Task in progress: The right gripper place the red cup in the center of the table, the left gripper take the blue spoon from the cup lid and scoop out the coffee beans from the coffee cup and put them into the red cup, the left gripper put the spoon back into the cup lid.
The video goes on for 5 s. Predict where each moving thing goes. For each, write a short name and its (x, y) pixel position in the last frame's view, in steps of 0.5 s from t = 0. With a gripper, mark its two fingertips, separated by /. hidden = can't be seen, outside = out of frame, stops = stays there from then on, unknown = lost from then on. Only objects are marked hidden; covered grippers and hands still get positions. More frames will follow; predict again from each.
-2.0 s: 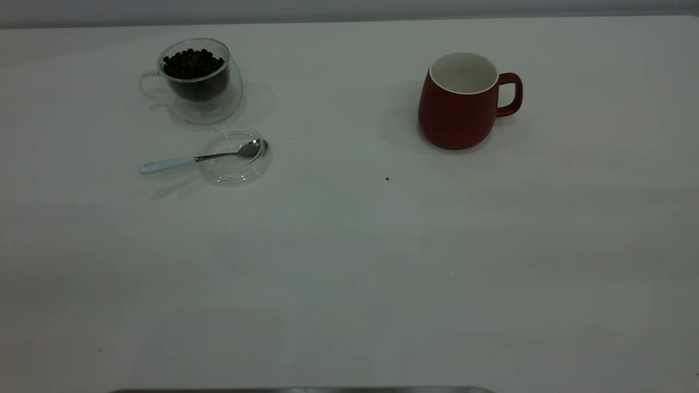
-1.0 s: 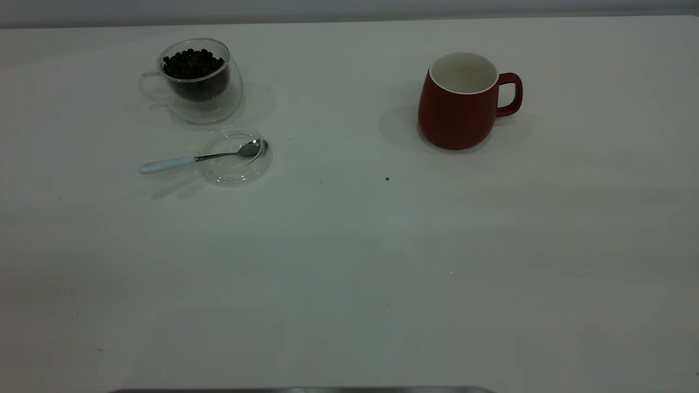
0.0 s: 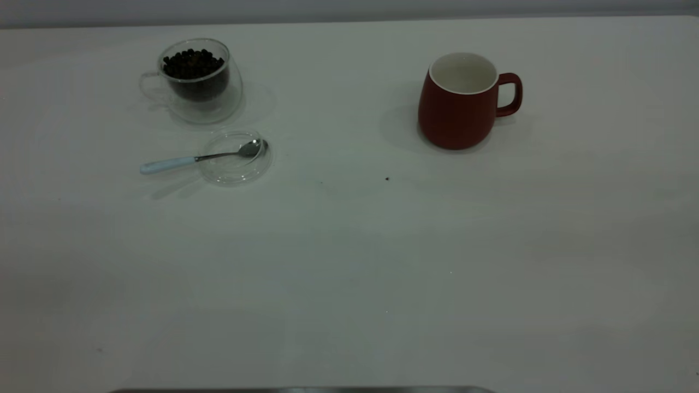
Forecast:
red cup: (464, 100) (464, 100) (464, 100) (464, 100) (464, 100) (447, 104) (396, 119) (380, 122) (368, 124) stops
robot's right gripper: outside outside outside/(613, 4) (489, 45)/(522, 48) (467, 70)/(498, 72) (437, 92)/(467, 90) (386, 108)/(417, 103) (364, 107)/(397, 102) (349, 105)/(383, 99) (354, 34)/(388, 21) outside

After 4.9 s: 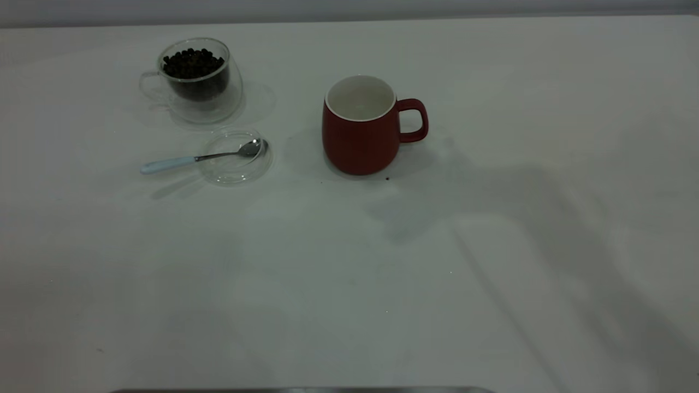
robot's left gripper: outside outside outside outside outside outside outside outside outside outside/(28, 82) (33, 162)/(85, 140)

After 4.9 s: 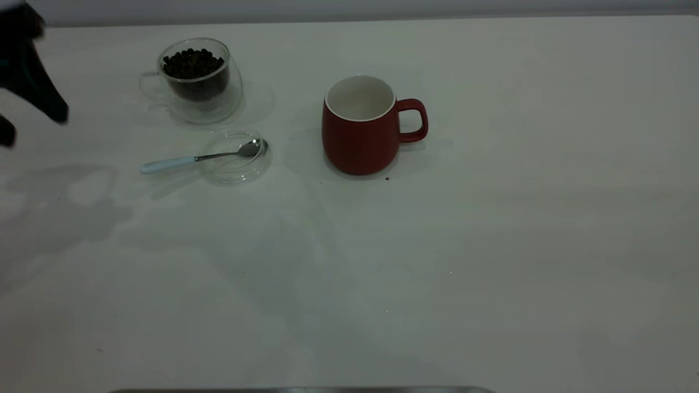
blue-handled spoon: (203, 157) (203, 157) (203, 157) (203, 157) (203, 157) (203, 157) (204, 157) (206, 154) (206, 151) (187, 148) hidden
robot's left gripper: (23, 146)/(76, 123) (41, 189)/(89, 168) (76, 169)/(105, 133) (113, 181)/(136, 148) (146, 192)/(169, 160) (168, 188)/(190, 157) (168, 187)/(188, 161) (174, 180)/(183, 168) (180, 175)/(185, 167) (156, 173)/(162, 166) (130, 119)/(135, 112)

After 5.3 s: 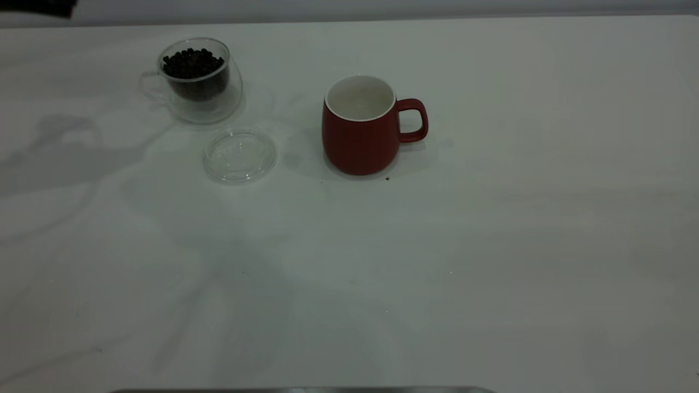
blue-handled spoon: hidden (149, 43) (151, 67) (153, 75) (157, 76) (158, 78) (149, 75) (138, 71) (137, 64) (137, 58) (137, 51)
robot's left gripper: (82, 16)/(85, 8) (108, 59)/(111, 52) (110, 92)/(114, 85) (122, 109)/(125, 102) (130, 97)/(132, 90) (129, 101)/(132, 93) (132, 108)/(134, 100) (107, 98)/(108, 90) (107, 95)/(109, 87) (107, 95)/(109, 86) (109, 79)/(110, 70)

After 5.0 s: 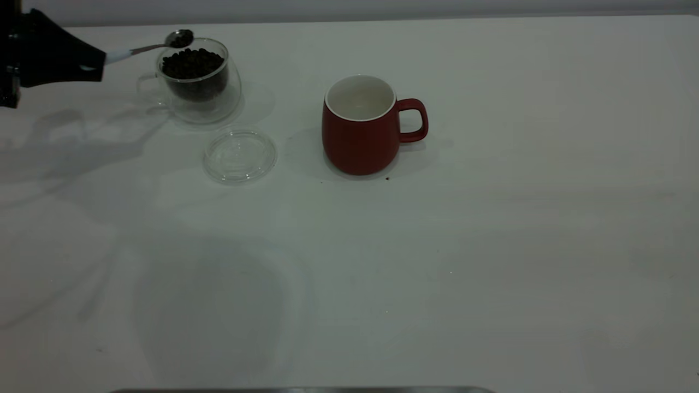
blue-handled spoon: (137, 51) (203, 52) (245, 53) (263, 60) (276, 70) (288, 80) (300, 84) (302, 89) (300, 96) (290, 83) (250, 21)
robot's left gripper: (109, 79)/(110, 70) (172, 79)/(174, 70) (219, 79)/(222, 71) (251, 86)/(254, 78) (257, 100)/(260, 92) (253, 106)/(257, 99) (263, 109)/(266, 103) (271, 111)/(273, 105) (261, 123)/(264, 119) (264, 119)/(267, 115) (187, 30)/(189, 22)

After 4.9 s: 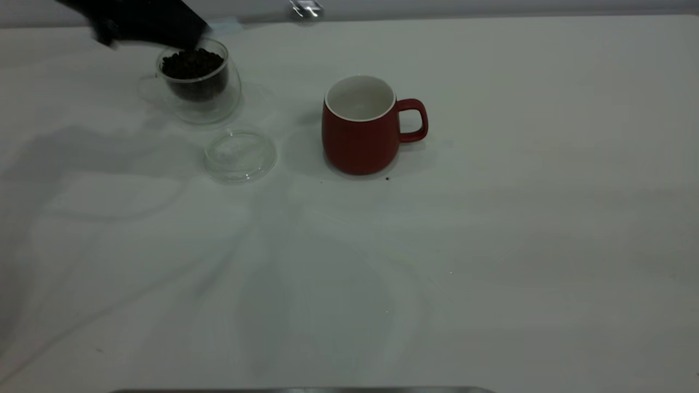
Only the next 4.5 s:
blue-handled spoon: (250, 21) hidden (148, 23) (181, 107) (203, 163) (201, 159) (206, 161) (212, 164) (222, 165) (225, 165)
robot's left gripper: (212, 54)/(215, 47) outside (94, 55)/(98, 47) (148, 178)/(153, 172) (172, 194)/(177, 188) (174, 188)/(179, 182) (192, 203)/(196, 196) (192, 203)/(196, 197) (193, 209)/(204, 184) (130, 177)/(140, 148)

